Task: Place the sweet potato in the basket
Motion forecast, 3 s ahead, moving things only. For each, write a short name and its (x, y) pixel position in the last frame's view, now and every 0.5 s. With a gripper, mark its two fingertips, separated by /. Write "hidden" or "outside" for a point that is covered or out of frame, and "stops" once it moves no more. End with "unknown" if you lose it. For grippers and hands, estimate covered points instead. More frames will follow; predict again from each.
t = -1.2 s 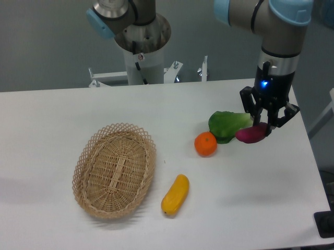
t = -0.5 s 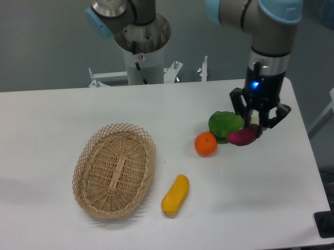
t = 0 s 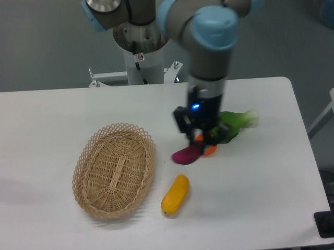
purple sweet potato: (188, 154) (131, 167) (118, 171) (112, 174) (115, 174) stops
gripper: (201, 152)/(194, 148) (144, 164)/(138, 161) (128, 166)/(123, 163) (128, 172)/(116, 162) (140, 175)/(118, 162) (204, 160)/(176, 150) (255, 126)/(226, 110)

